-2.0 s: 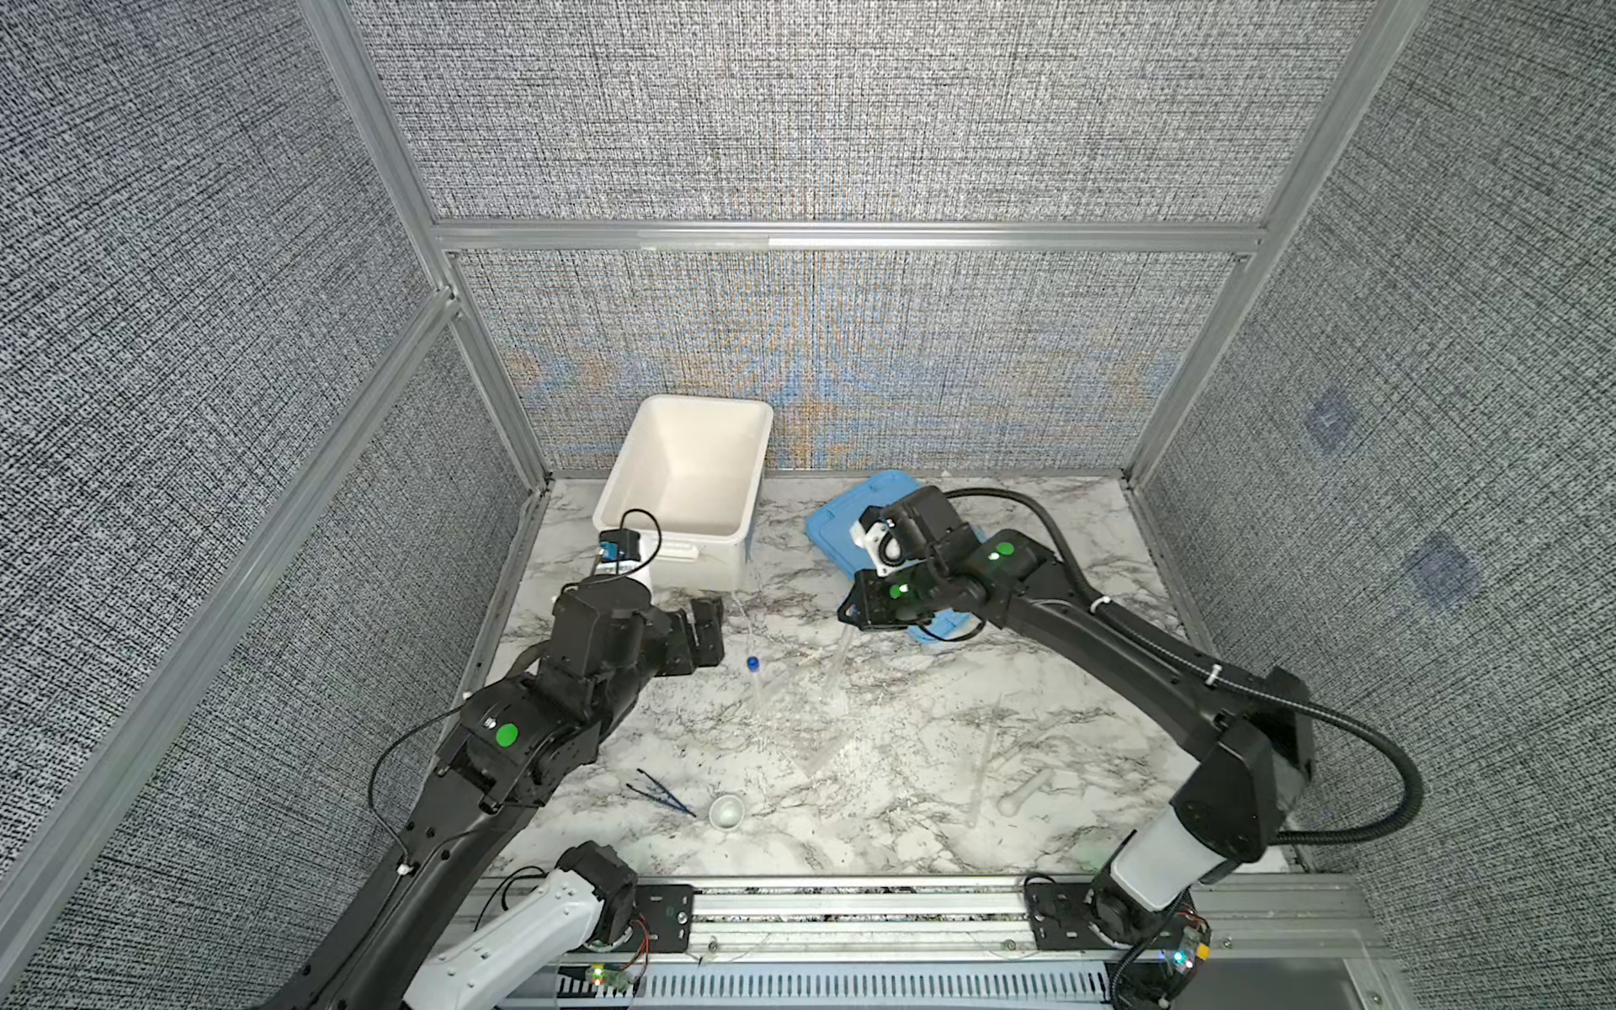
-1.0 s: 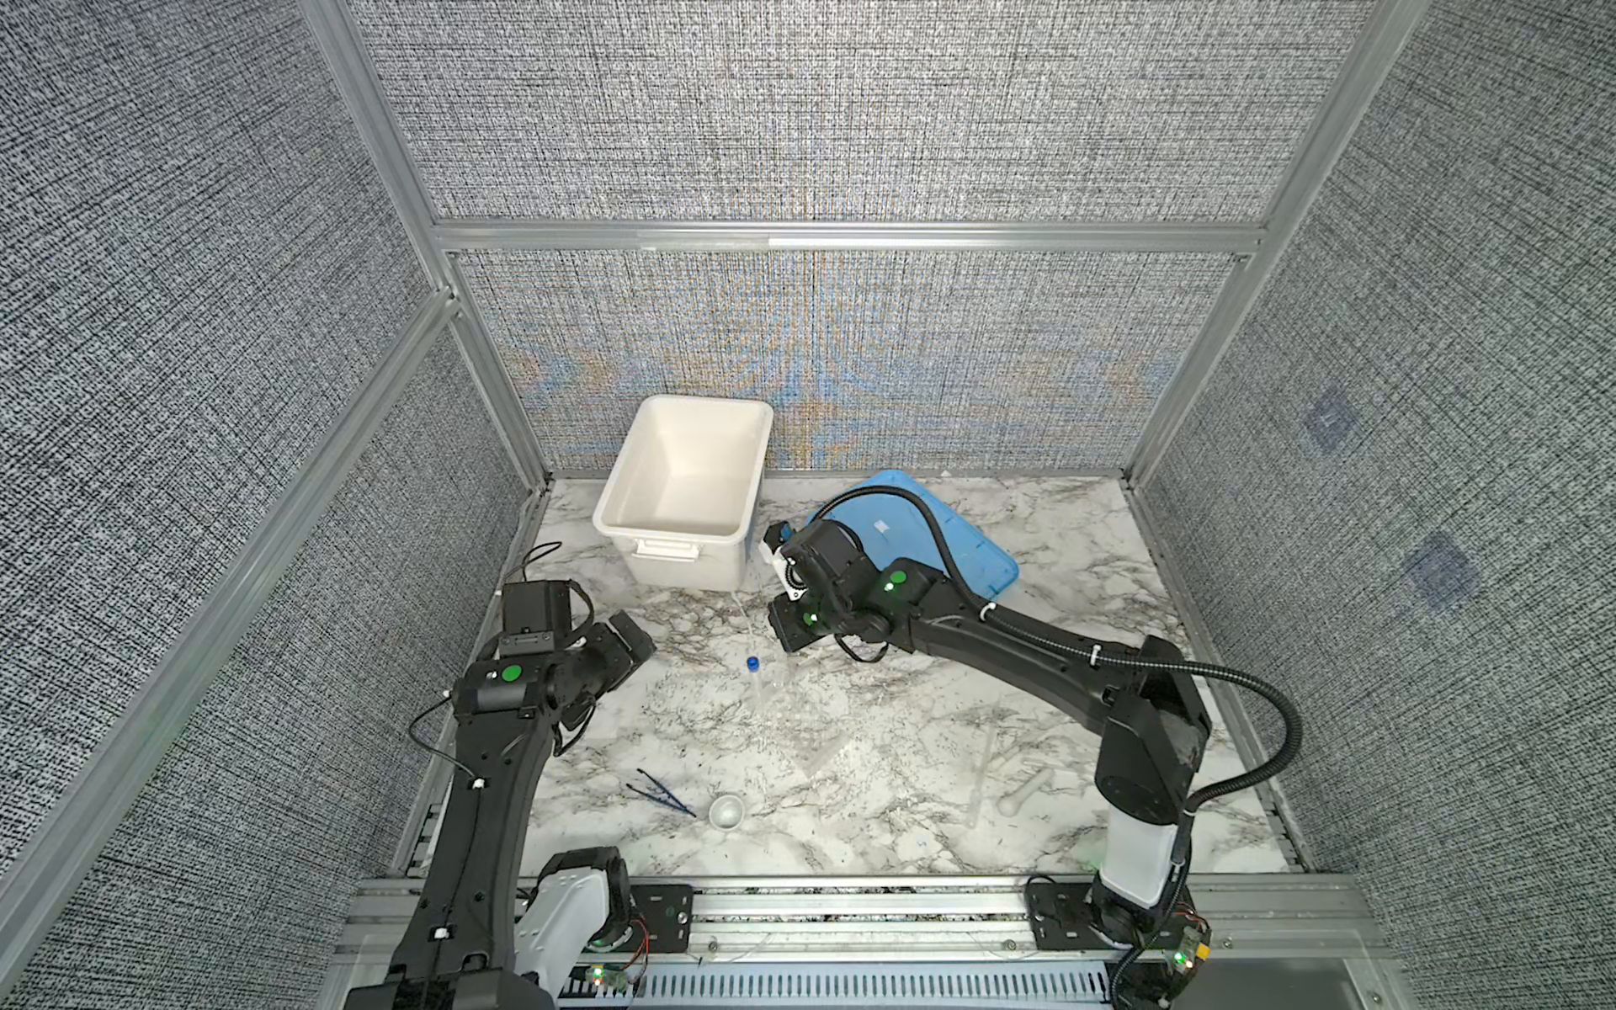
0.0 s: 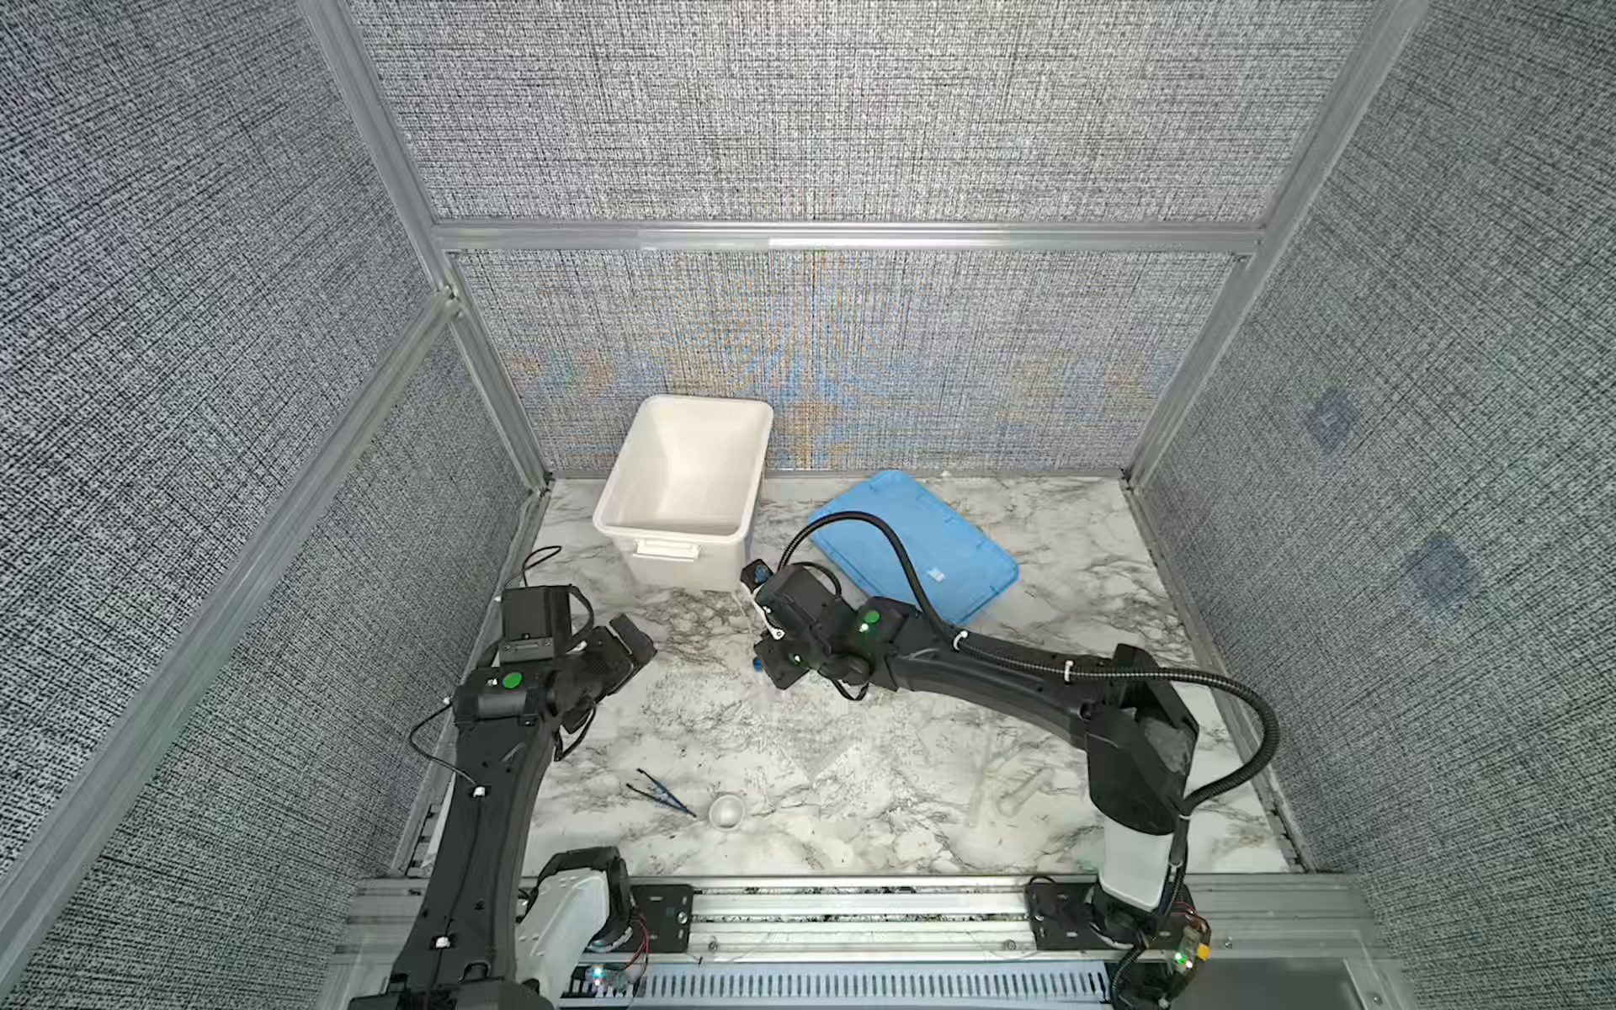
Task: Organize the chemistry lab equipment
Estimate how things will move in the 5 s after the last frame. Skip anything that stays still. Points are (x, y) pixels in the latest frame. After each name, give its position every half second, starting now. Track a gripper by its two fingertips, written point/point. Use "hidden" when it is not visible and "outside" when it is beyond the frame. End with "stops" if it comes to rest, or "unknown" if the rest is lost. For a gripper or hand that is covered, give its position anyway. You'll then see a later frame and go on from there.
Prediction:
blue plastic lid: (912, 553) (912, 553) (912, 553) (912, 553) (912, 553) (912, 553) (912, 553) (912, 553) (912, 553) (890, 557) (869, 561)
robot's left gripper: (597, 690)/(648, 641) (598, 691)/(649, 643) (598, 692)/(649, 644) (600, 692)/(651, 644) (609, 694)/(658, 646) (618, 707)/(669, 662) stops
robot's right gripper: (766, 645)/(773, 639) (773, 653)/(783, 646) (767, 654)/(776, 647) (772, 650)/(783, 643) (787, 625)/(807, 612) (882, 655)/(906, 645) (929, 686)/(953, 680) (885, 625)/(903, 619) (895, 636)/(900, 634) stops

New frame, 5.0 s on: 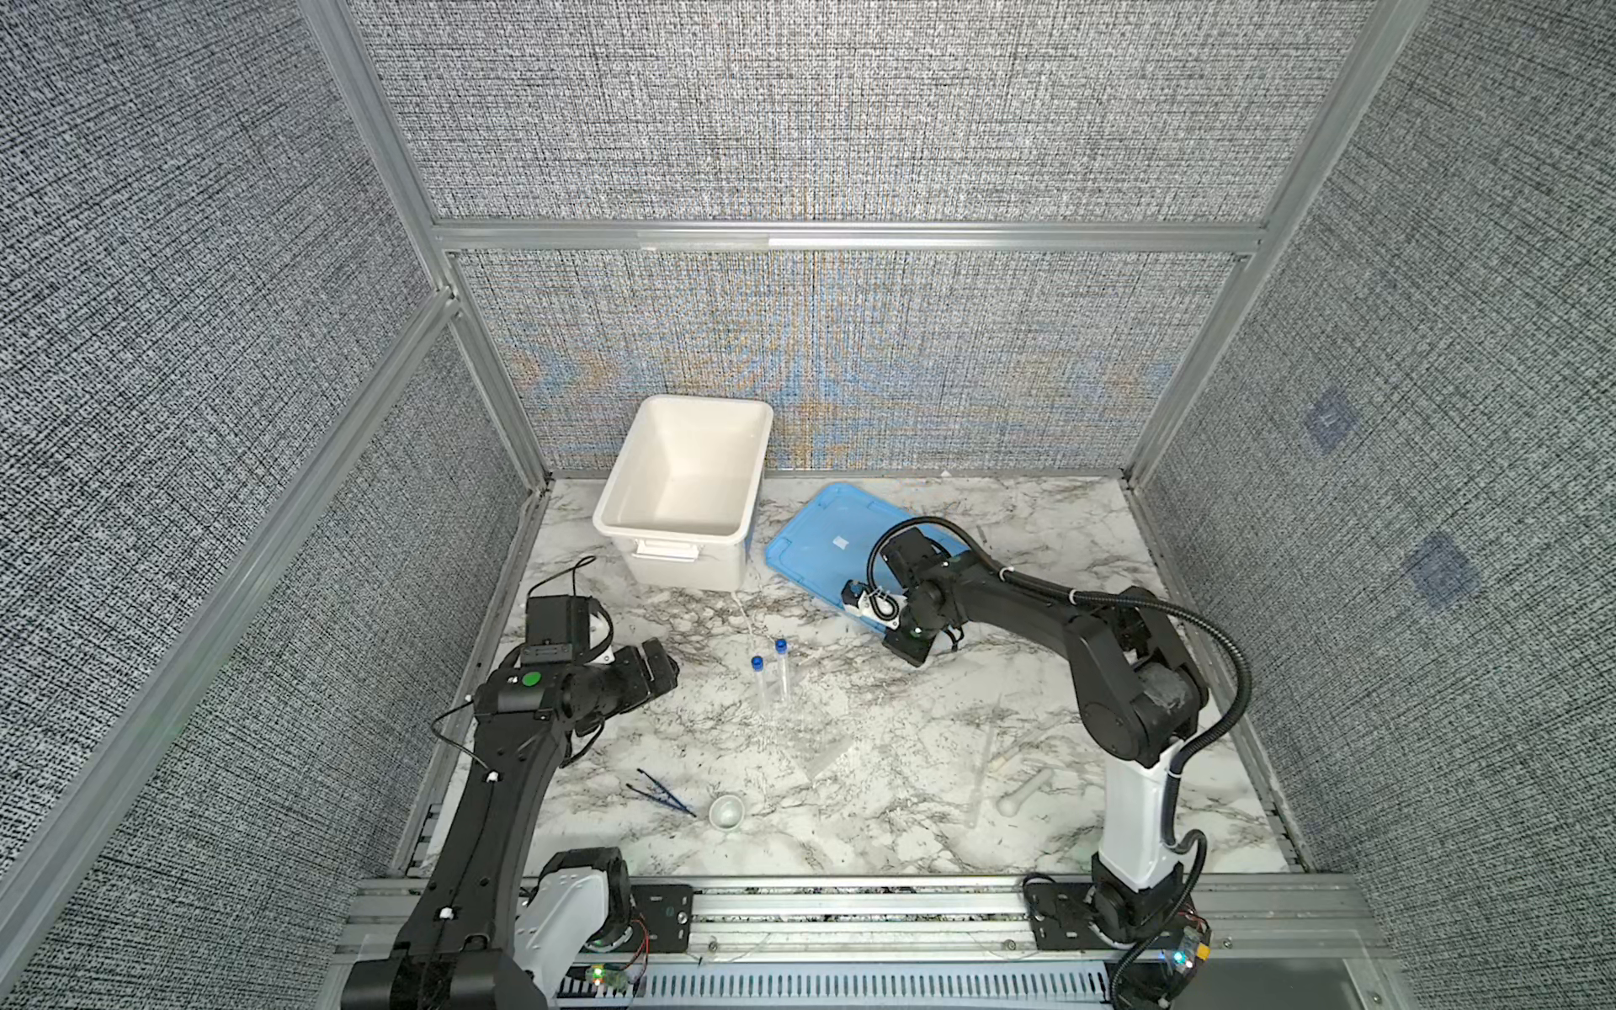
blue-capped test tube: (760, 682) (760, 682) (760, 682) (760, 682) (760, 682) (761, 682) (763, 684) (763, 684) (786, 682) (815, 679) (843, 677)
blue-capped test tube: (785, 667) (785, 667) (785, 667) (785, 667) (785, 667) (785, 667) (785, 667) (785, 667) (808, 666) (837, 665) (866, 664)
robot's right gripper: (895, 645)/(896, 644) (898, 637)/(904, 624) (871, 701)/(902, 664) (814, 776)/(857, 724) (798, 777)/(845, 732) (805, 776)/(848, 740) (810, 779)/(857, 740) (804, 772)/(842, 734) (817, 774)/(850, 741) (837, 774)/(873, 745) (872, 768)/(912, 747)

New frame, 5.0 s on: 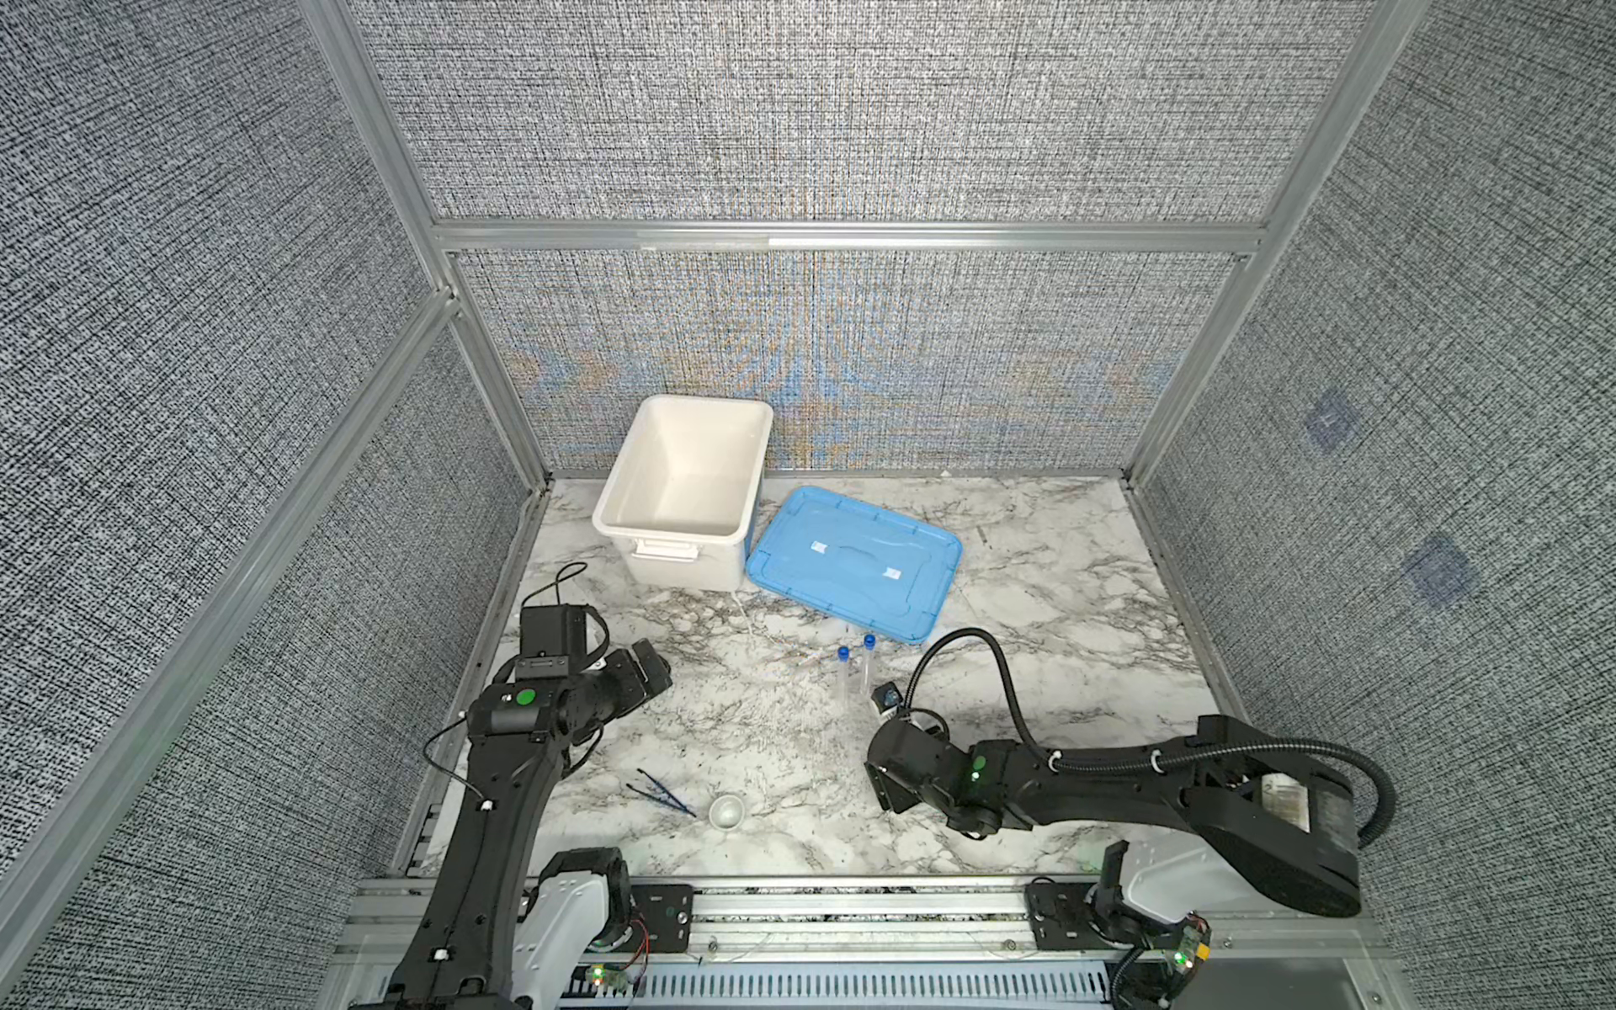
blue-capped test tube: (843, 677) (901, 656) (944, 642) (965, 621) (987, 598) (1009, 575) (1025, 562) (1033, 578) (1033, 579) (1037, 582) (1043, 588)
blue-capped test tube: (866, 664) (927, 646) (971, 638) (992, 619) (1014, 597) (1035, 576) (1049, 566) (1055, 586) hidden (1060, 586) (1066, 588)
robot's right gripper: (872, 768)/(912, 747) (918, 750)/(962, 738) (950, 741)/(996, 736) (963, 718)/(1009, 718) (978, 689)/(1023, 695) (994, 661)/(1038, 672) (998, 652)/(1043, 663) (999, 650)/(1053, 663) (999, 648)/(1059, 662) (1009, 654)/(1061, 669) (1028, 658)/(1079, 678)

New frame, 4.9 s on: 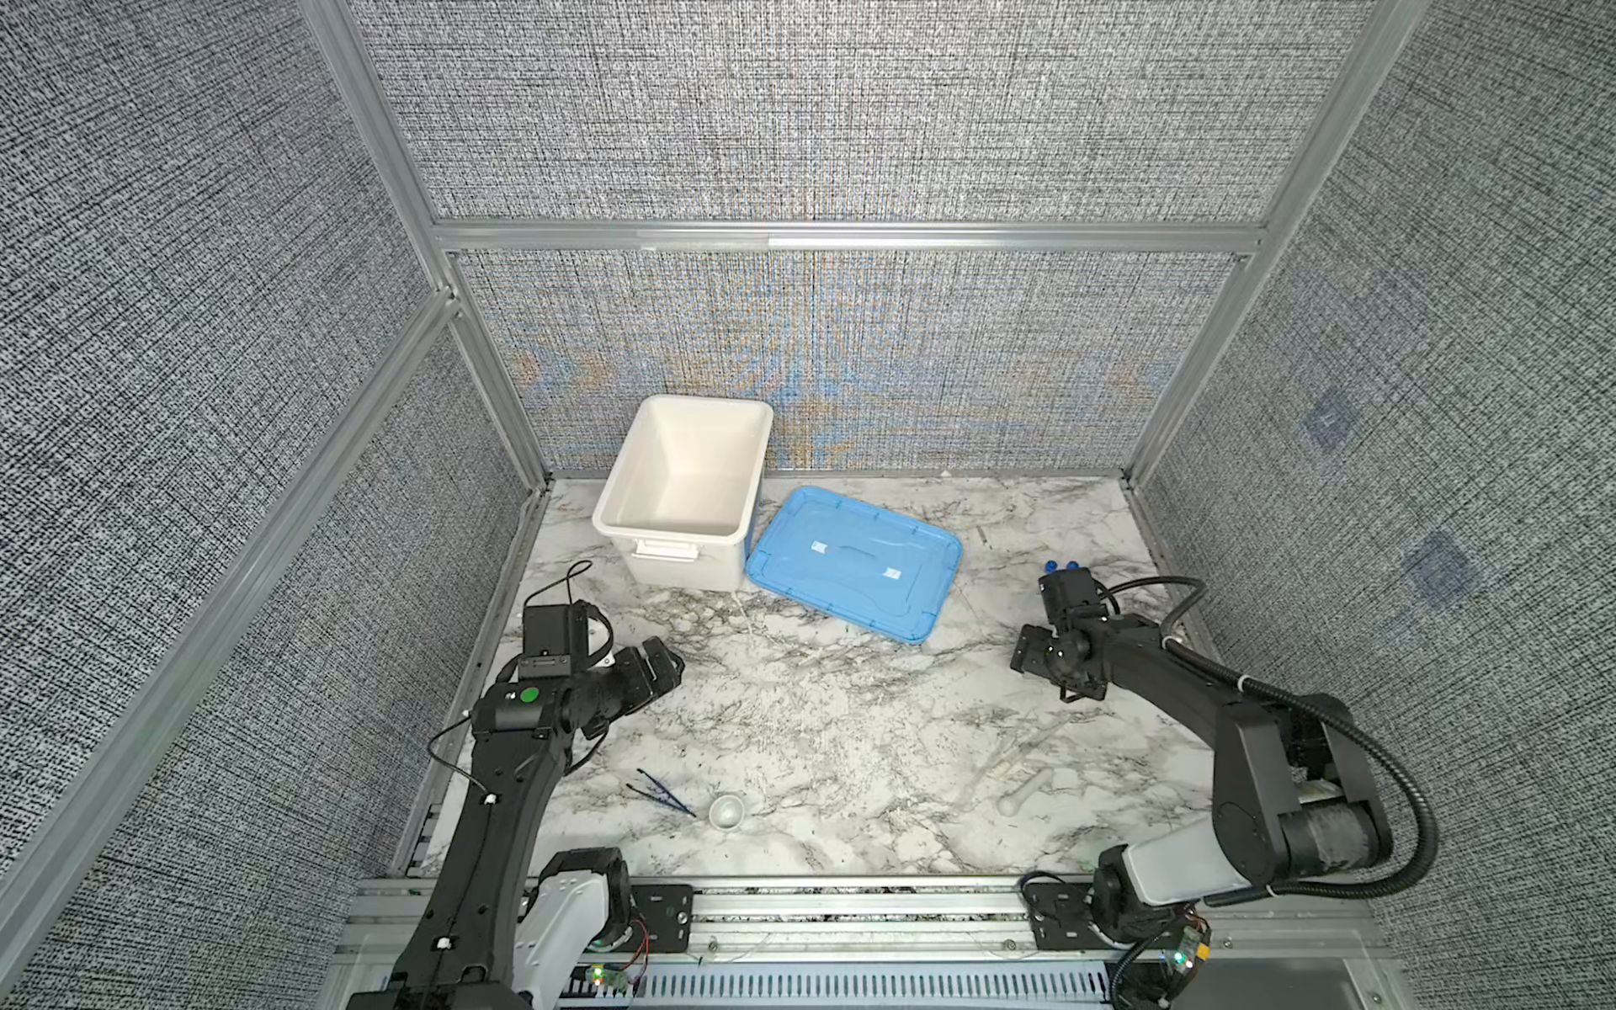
blue-capped test tube: (1043, 588) (1043, 588) (1043, 588) (1043, 588) (1043, 588) (1043, 588) (1041, 585) (1040, 583) (1023, 581) (980, 581) (969, 584)
blue-capped test tube: (1066, 588) hidden hidden (1066, 588) (1066, 588) (1065, 588) (1062, 587) (1060, 586) (1045, 583) (997, 578) (987, 582)
robot's right gripper: (1025, 658)/(1078, 677) (1020, 652)/(1077, 666) (1025, 658)/(1084, 668) (1020, 677)/(1078, 673) (1024, 668)/(1075, 663) (1022, 664)/(1070, 658) (1013, 666)/(1064, 658) (1016, 661)/(1066, 654) (1006, 662)/(1051, 650) (978, 662)/(1017, 642) (968, 669)/(1006, 642)

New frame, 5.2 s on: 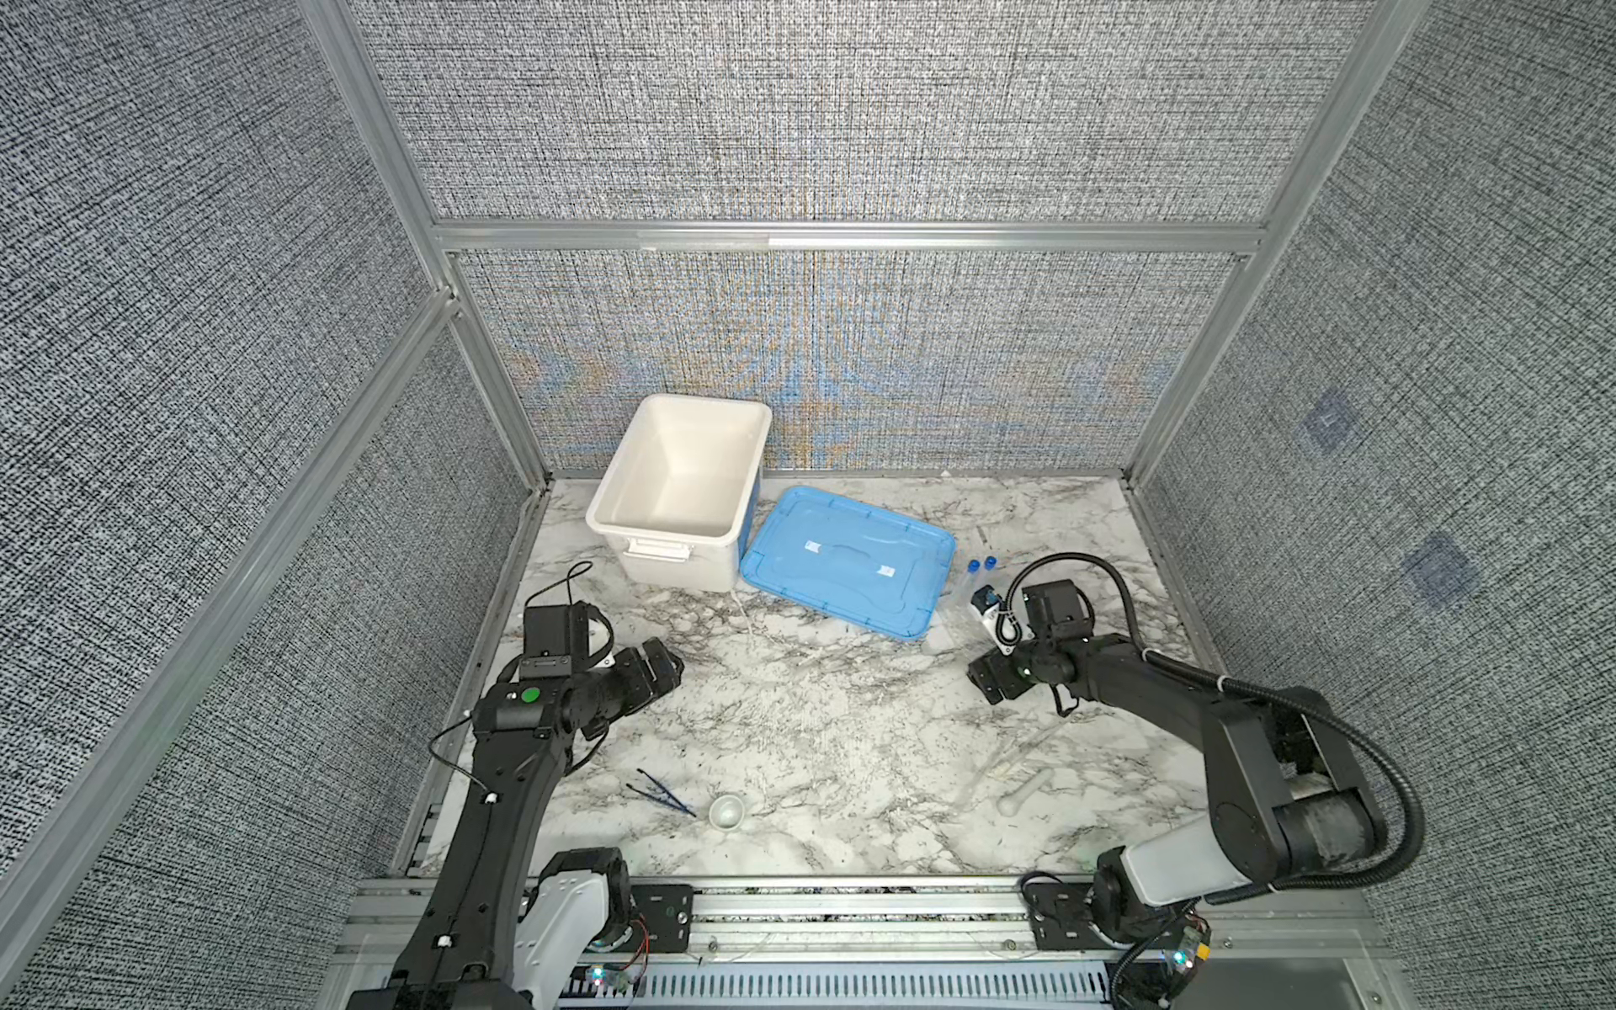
robot's right gripper: (969, 675)/(1011, 647) (984, 629)/(1033, 604) (987, 557)/(1020, 547) (979, 569)/(1000, 566) (966, 563)/(984, 561) (960, 558)/(975, 556) (954, 557)/(970, 556) (947, 554)/(965, 552) (942, 554)/(961, 552) (940, 538)/(964, 536) (962, 551)/(990, 549)

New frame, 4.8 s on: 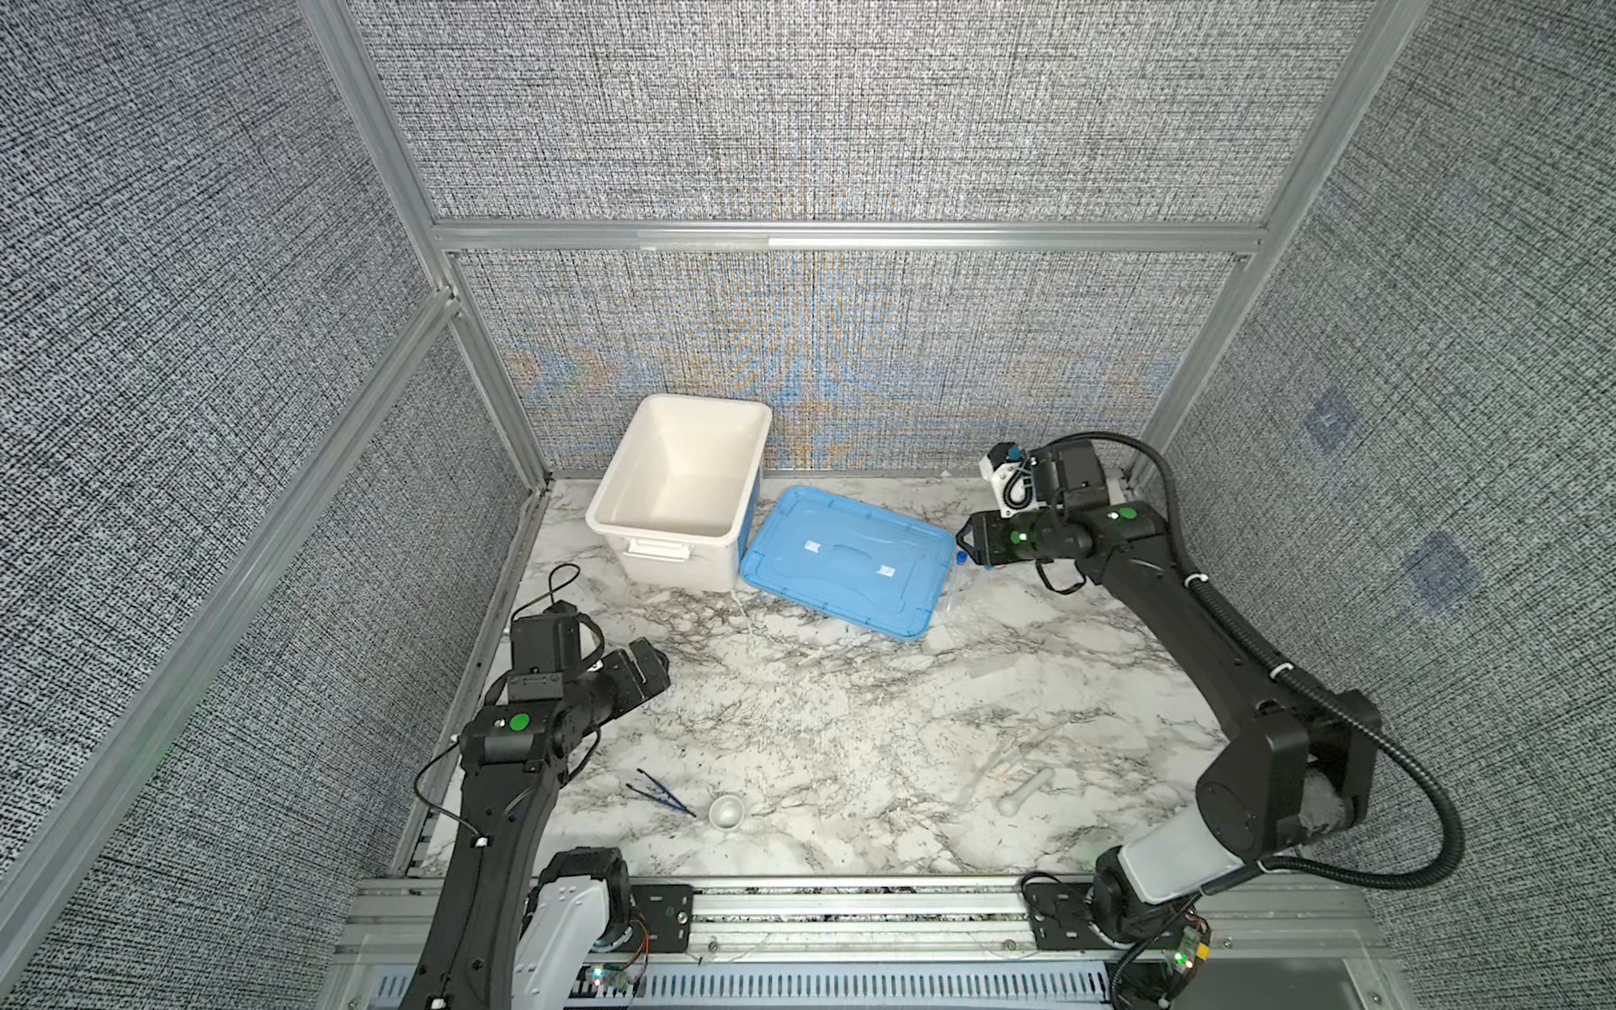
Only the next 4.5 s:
robot's left gripper: (606, 695)/(665, 660) (607, 695)/(665, 661) (606, 695)/(665, 661) (606, 695)/(665, 660) (602, 694)/(661, 659) (604, 694)/(662, 660) (639, 686)/(691, 657) (625, 631)/(680, 600) (595, 541)/(647, 512) (583, 543)/(617, 519)
robot's right gripper: (958, 538)/(986, 535) (960, 558)/(989, 556) (962, 553)/(992, 551) (953, 548)/(984, 545) (957, 545)/(994, 539) (996, 584)/(1030, 576) (1030, 661)/(1079, 660) (1008, 613)/(1076, 614) (969, 643)/(1023, 631) (956, 645)/(1006, 632)

